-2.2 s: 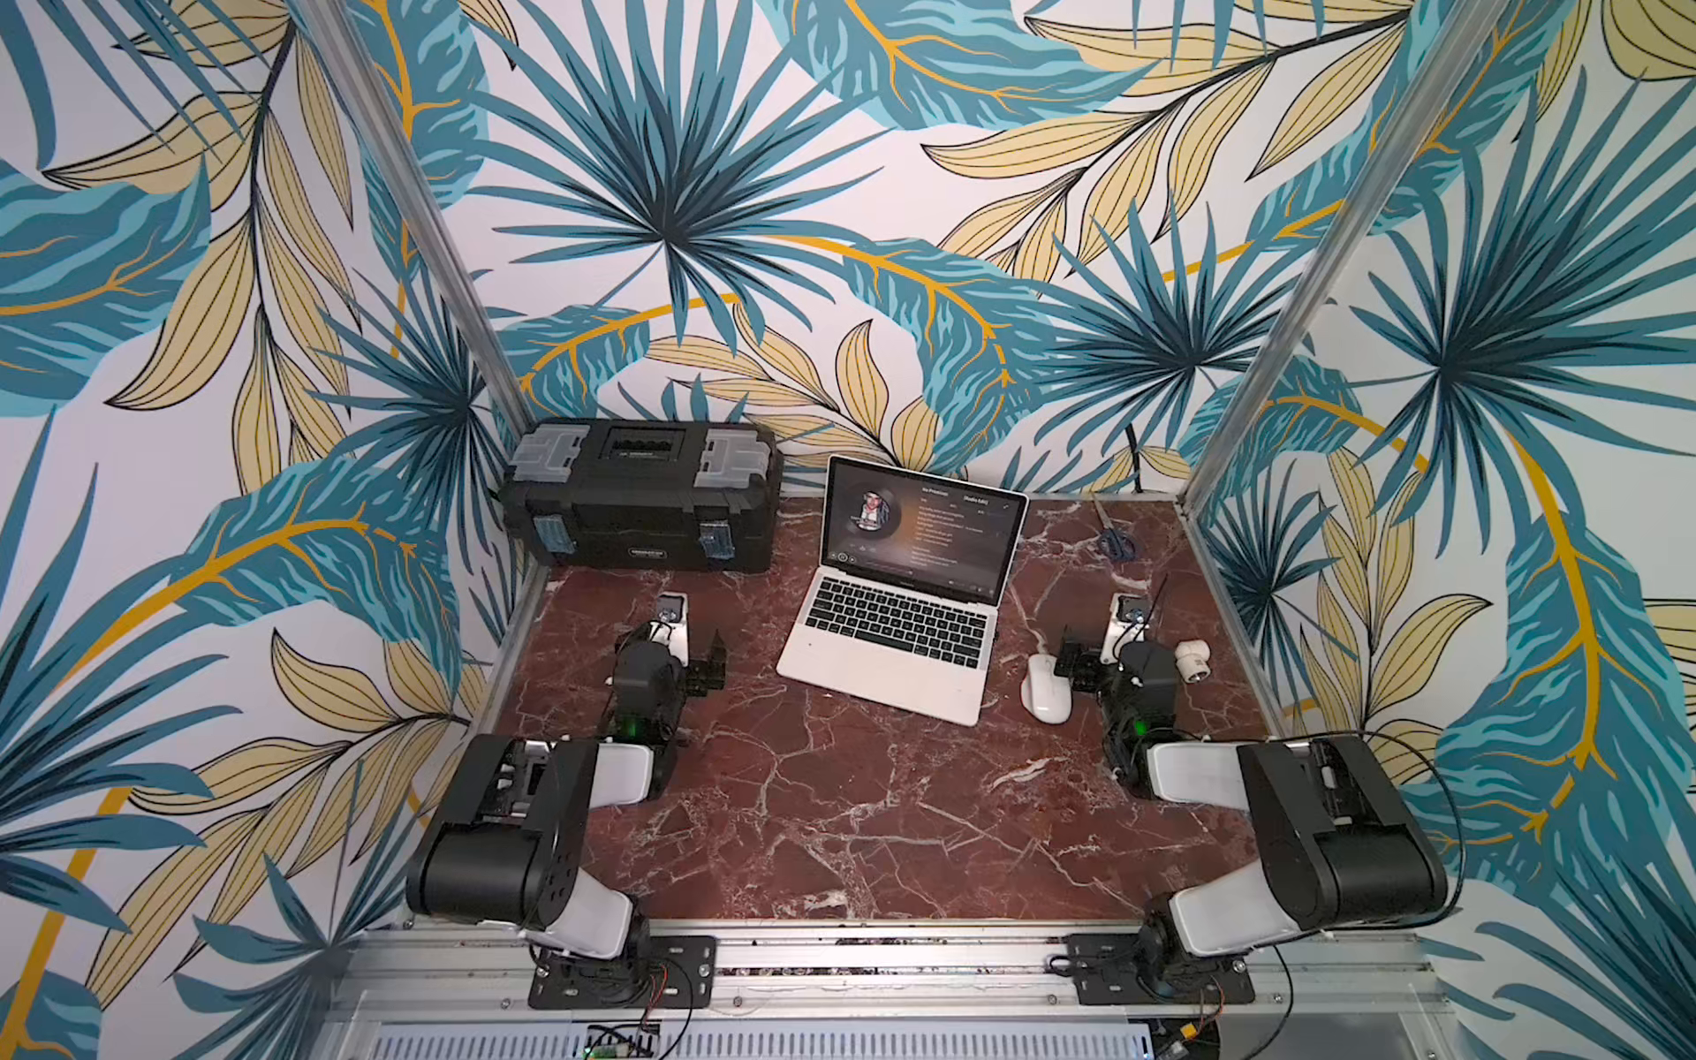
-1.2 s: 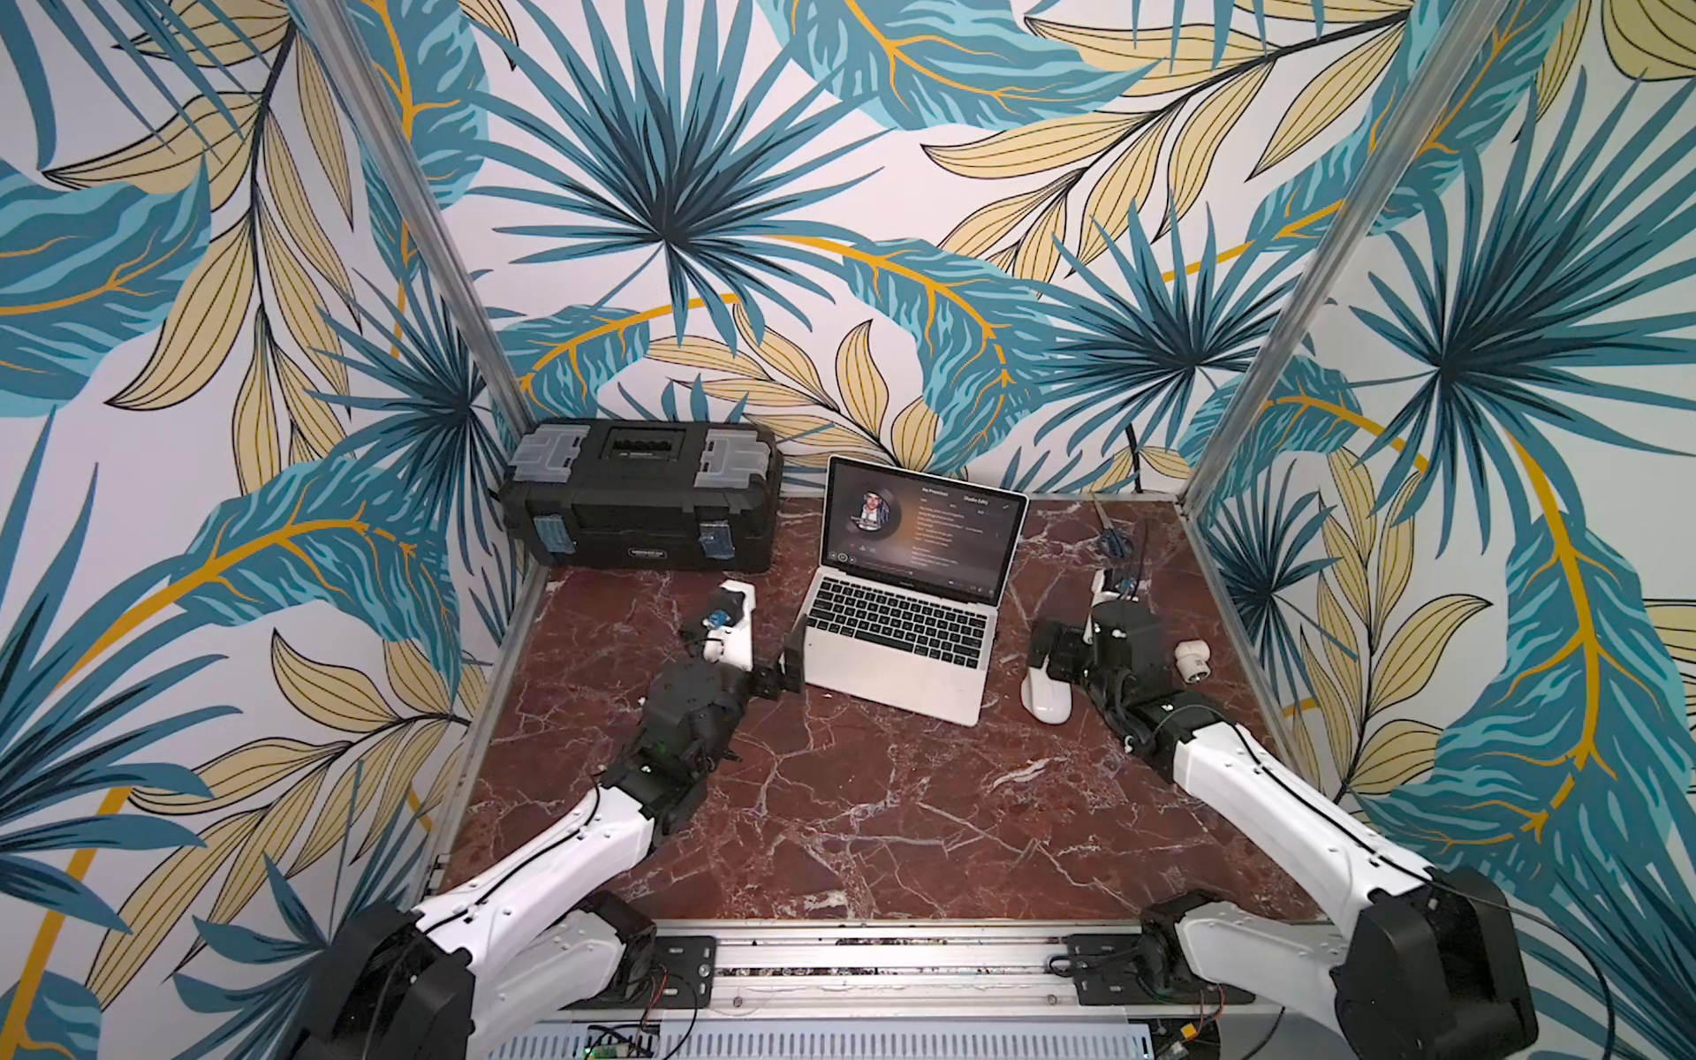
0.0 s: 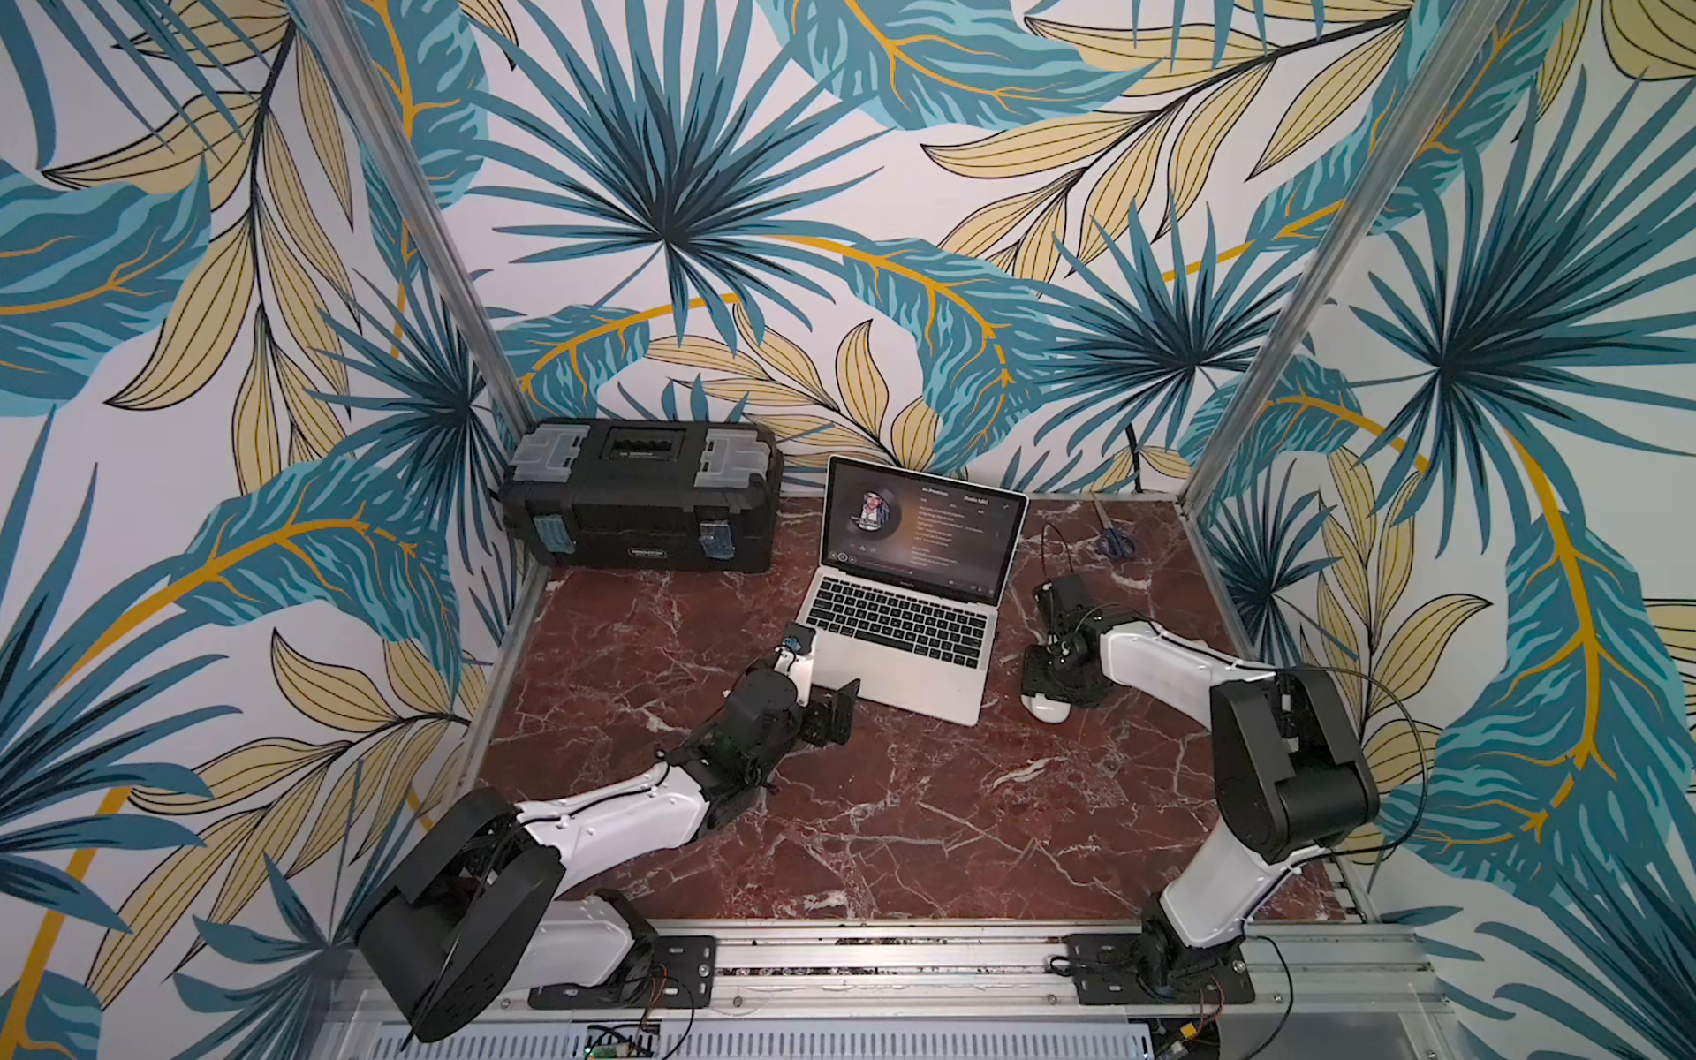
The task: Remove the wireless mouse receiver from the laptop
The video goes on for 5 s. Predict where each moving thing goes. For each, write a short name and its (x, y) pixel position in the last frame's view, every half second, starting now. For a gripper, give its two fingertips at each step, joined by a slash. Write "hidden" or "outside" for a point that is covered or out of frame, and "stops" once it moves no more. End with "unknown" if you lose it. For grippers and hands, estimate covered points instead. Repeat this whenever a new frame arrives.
white wireless mouse: (1047, 689) (970, 686) (891, 716) (880, 728) (877, 714) (871, 718) (861, 766) (862, 807) (872, 801) stops
left gripper: (782, 660)/(859, 678) (803, 647)/(865, 701) (846, 664)/(876, 747) (862, 681)/(879, 741) (868, 695)/(880, 728) (865, 702)/(878, 730) (858, 750)/(869, 775) (862, 795)/(870, 815) (872, 791)/(880, 811) (876, 781)/(884, 801) (867, 774)/(875, 790)
right gripper: (1023, 673)/(1076, 678) (956, 679)/(990, 675) (888, 715)/(908, 698) (880, 728)/(898, 710) (875, 705)/(895, 688) (939, 662)/(963, 672) (1000, 653)/(1025, 673) (1012, 657)/(1032, 668) (1006, 637)/(1019, 649) (1001, 622)/(1009, 635) (999, 613)/(1002, 627)

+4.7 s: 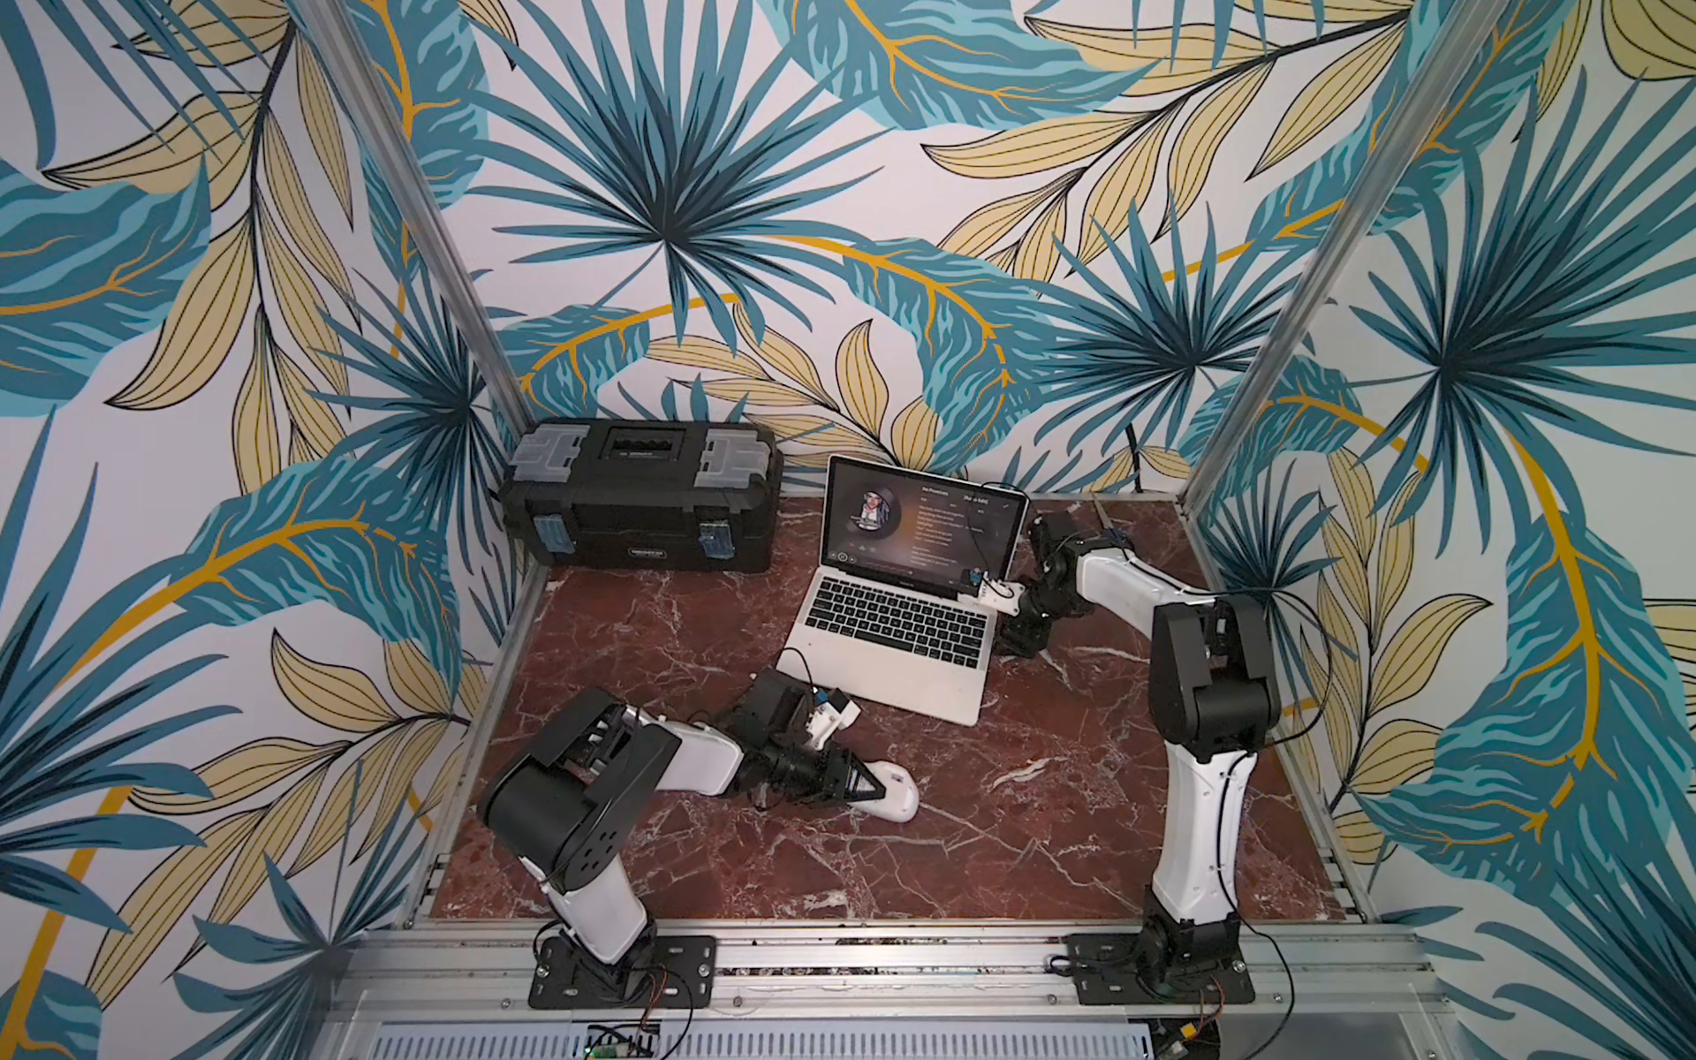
left gripper: (877, 779)/(885, 798) (859, 770)/(867, 784) (845, 766)/(848, 776) (840, 766)/(840, 774) (828, 748)/(828, 756) (812, 723)/(812, 731) (814, 713)/(814, 721) (871, 663)/(871, 671) (894, 676)/(894, 684) (909, 689)/(909, 697) (909, 689)/(909, 697)
right gripper: (999, 617)/(1004, 631) (999, 611)/(1000, 624) (999, 609)/(999, 617) (999, 609)/(999, 617) (1000, 610)/(1000, 618) (1008, 621)/(1008, 629) (1023, 628)/(1023, 636) (961, 637)/(961, 645) (931, 669)/(931, 677) (909, 689)/(909, 697) (909, 686)/(909, 694)

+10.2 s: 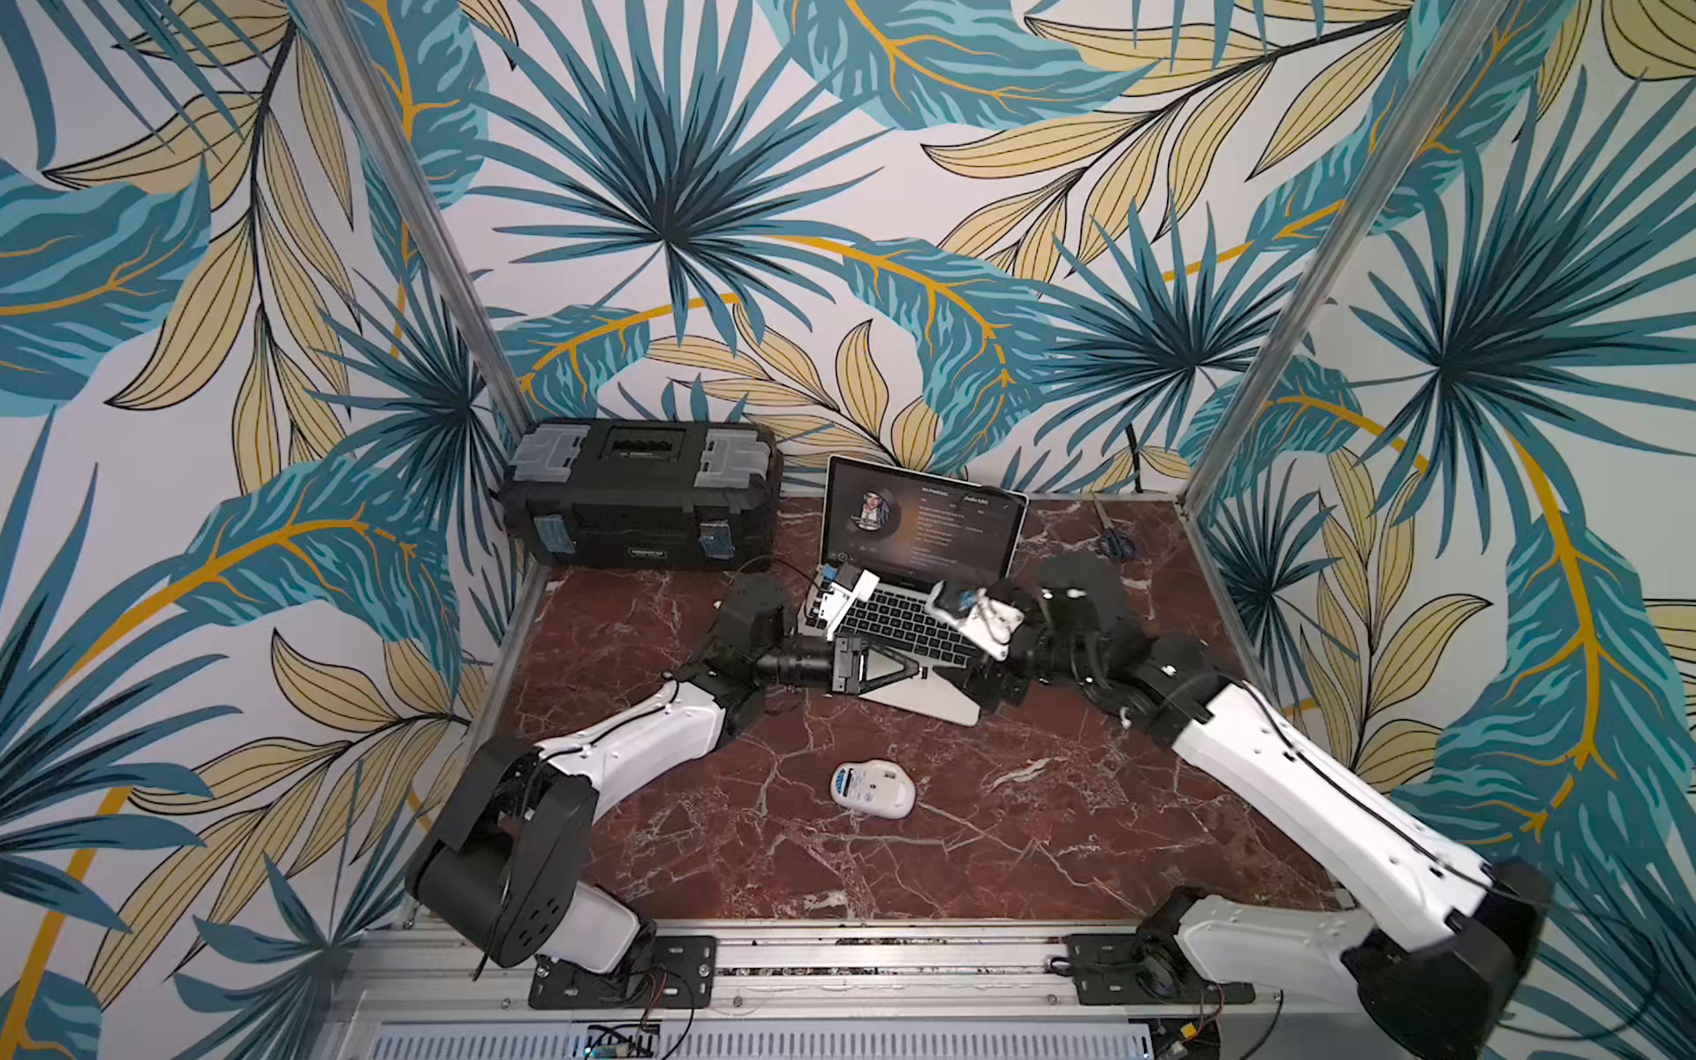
tiny USB mouse receiver: (917, 670) (921, 636) (920, 636) (920, 636) (920, 636) (917, 639) (914, 731) hidden hidden hidden hidden
left gripper: (914, 668)/(914, 673) (919, 633)/(919, 639) (917, 633)/(917, 639) (917, 633)/(917, 639) (917, 631)/(917, 641) (784, 583)/(816, 620) (806, 716)/(816, 726) (815, 748)/(818, 756) (819, 760)/(821, 768) stops
right gripper: (933, 657)/(946, 678) (984, 572)/(996, 614) (928, 612)/(917, 647) (917, 626)/(913, 645) (917, 633)/(917, 641) (920, 634)/(920, 641) (912, 726)/(914, 734) (892, 765)/(895, 773) stops

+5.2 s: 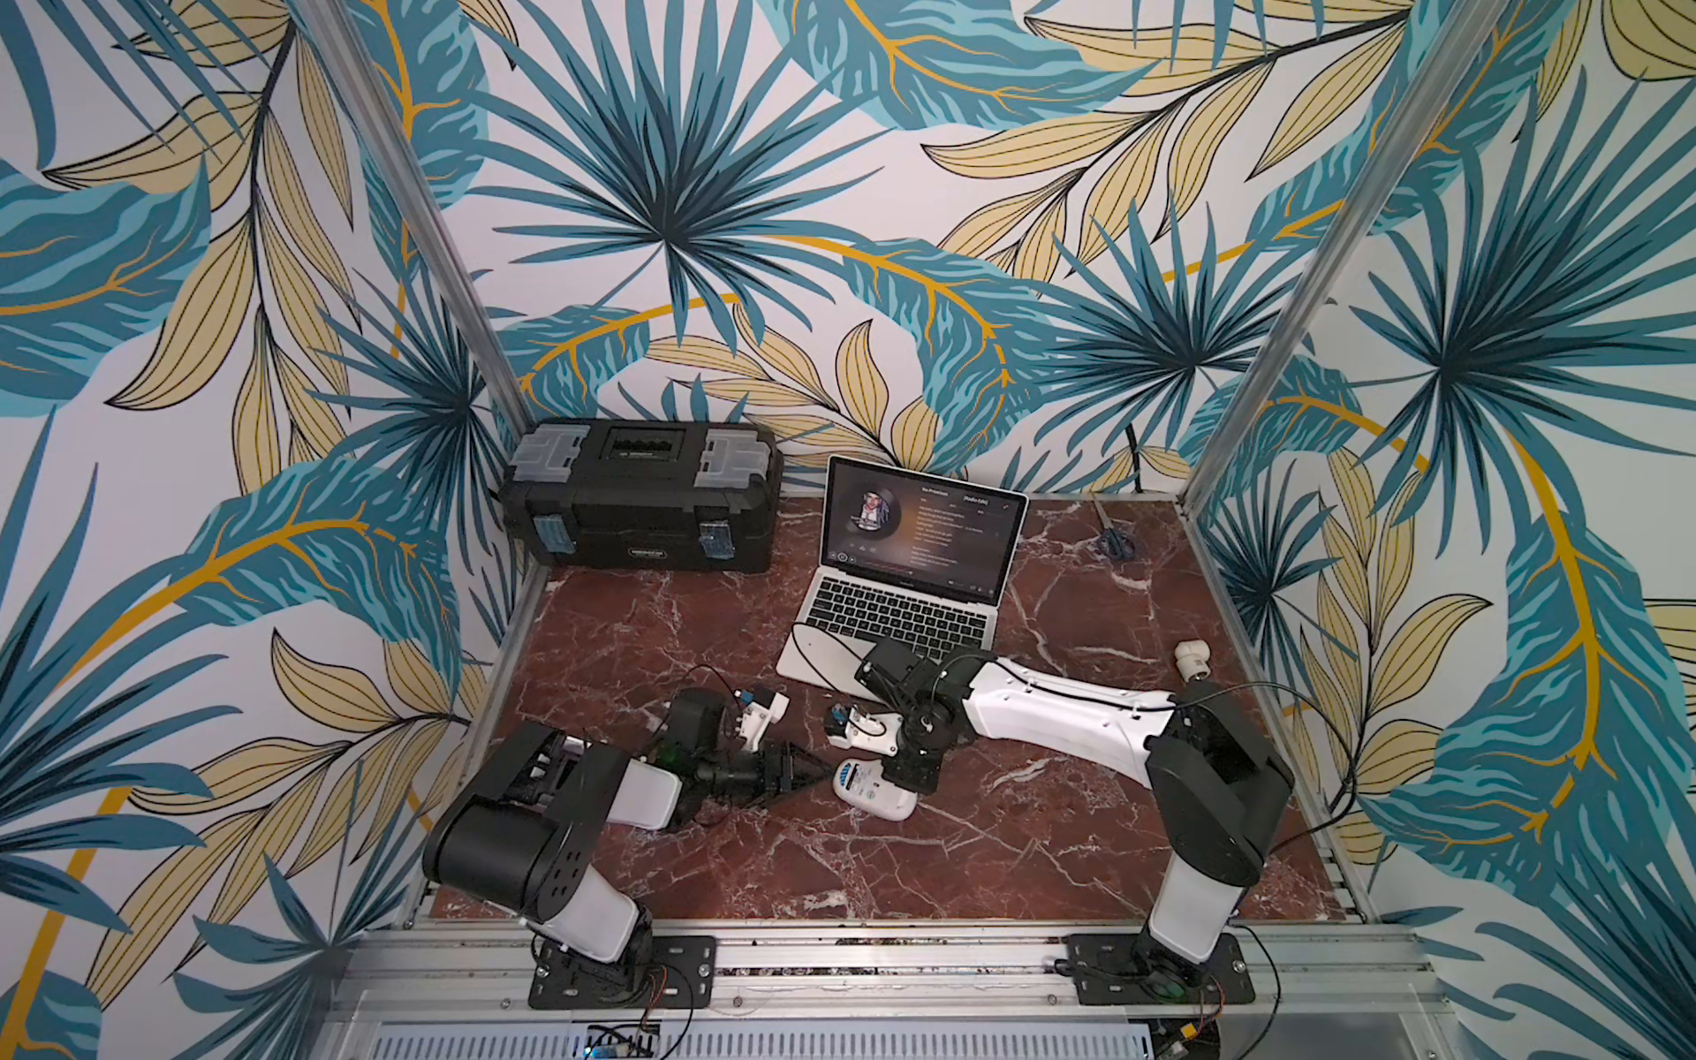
white wireless mouse: (874, 787) (877, 787) (877, 784) (884, 776) (887, 761) (890, 749) (892, 741) (895, 732) (904, 705) (911, 687) (913, 686)
left gripper: (830, 768)/(830, 776) (840, 763)/(840, 774) (861, 763)/(866, 779) (863, 759)/(869, 772) (868, 745)/(873, 756) (871, 736)/(874, 746) (873, 727)/(876, 738) (874, 719)/(879, 729) (881, 695)/(886, 705) (887, 678)/(892, 688) (889, 676)/(895, 686)
right gripper: (882, 771)/(885, 779) (882, 771)/(885, 779) (882, 771)/(885, 779) (891, 765)/(894, 772) (899, 748)/(902, 756) (903, 736)/(906, 744) (913, 718)/(917, 726) (925, 697)/(930, 705) (932, 659)/(943, 675) (928, 639)/(947, 665) (926, 643)/(946, 673)

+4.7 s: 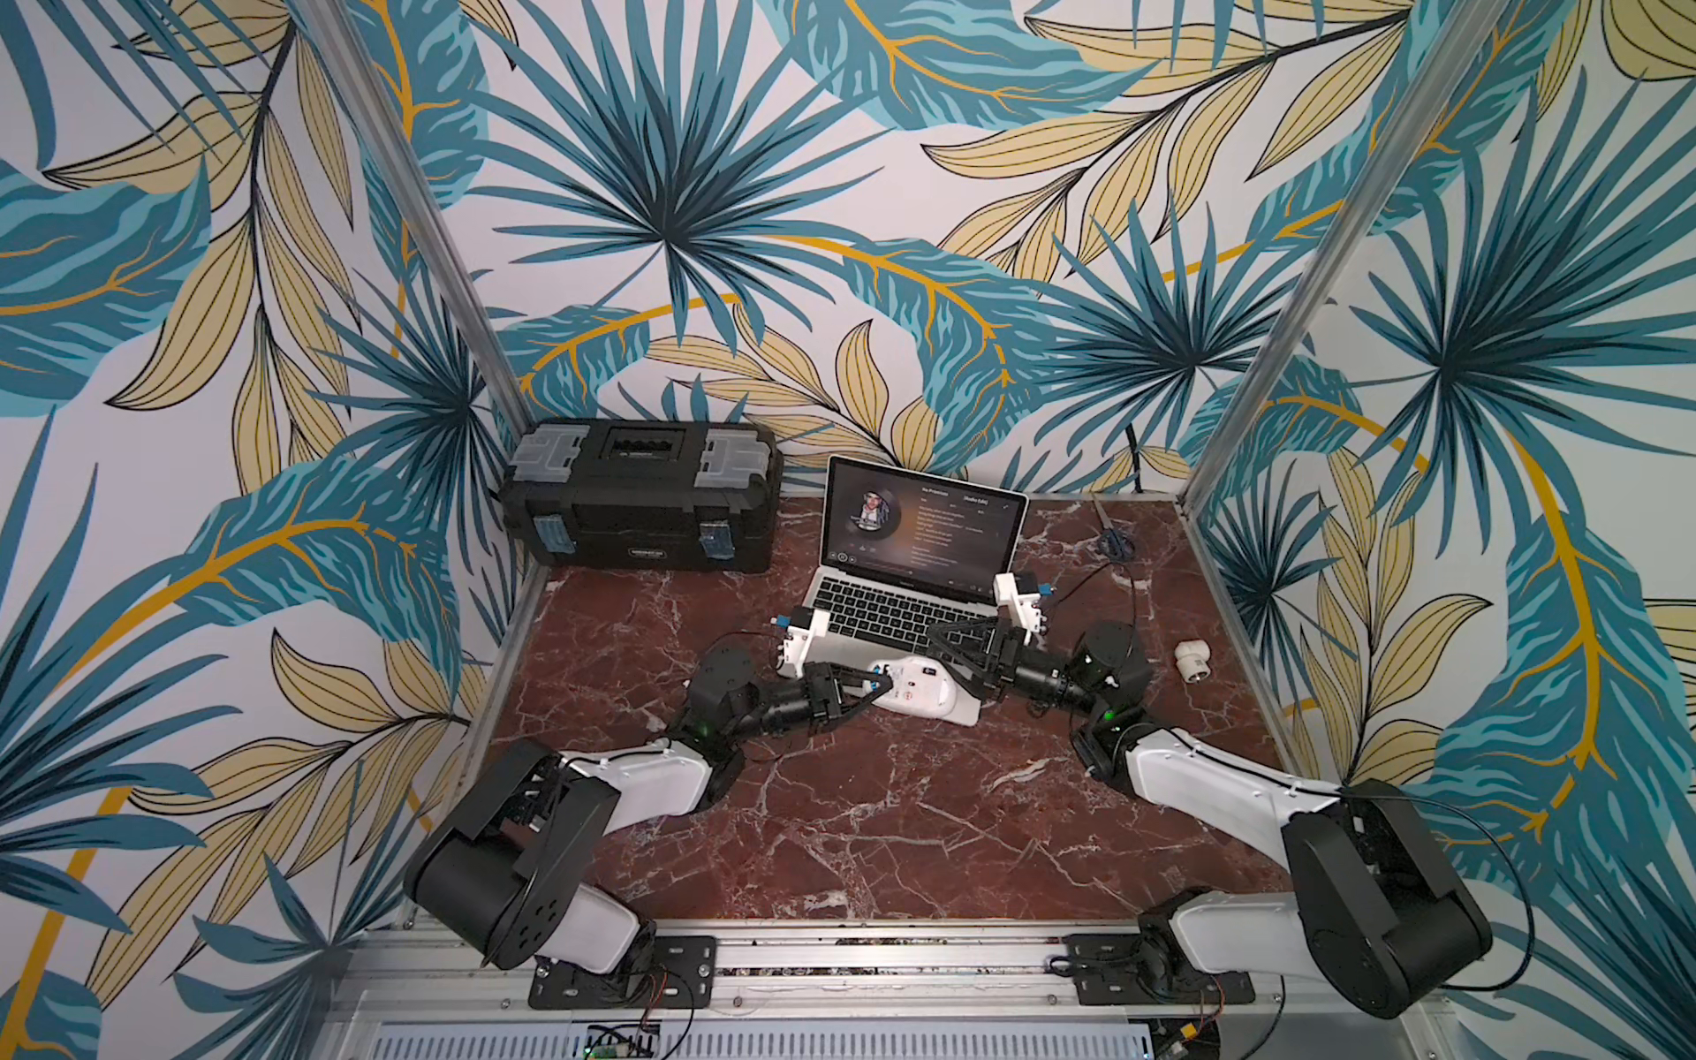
white wireless mouse: (912, 686) (914, 686) (912, 670) (912, 665) (914, 665) (916, 674) (914, 675) (939, 654) (967, 625) hidden hidden
left gripper: (888, 676)/(893, 686) (890, 676)/(896, 686) (888, 660)/(896, 670) (885, 655)/(893, 665) (885, 655)/(893, 665) (888, 652)/(896, 662) (888, 651)/(896, 661) (868, 634)/(881, 643) (814, 619)/(834, 623) (770, 637)/(792, 633) (755, 655)/(779, 649)
right gripper: (925, 639)/(946, 668) (928, 647)/(946, 676) (917, 657)/(936, 689) (917, 652)/(936, 684) (922, 639)/(941, 686) (925, 642)/(941, 691) (907, 657)/(930, 688) (929, 649)/(949, 668) (962, 628)/(985, 645) (951, 643)/(980, 657) (928, 662)/(957, 673)

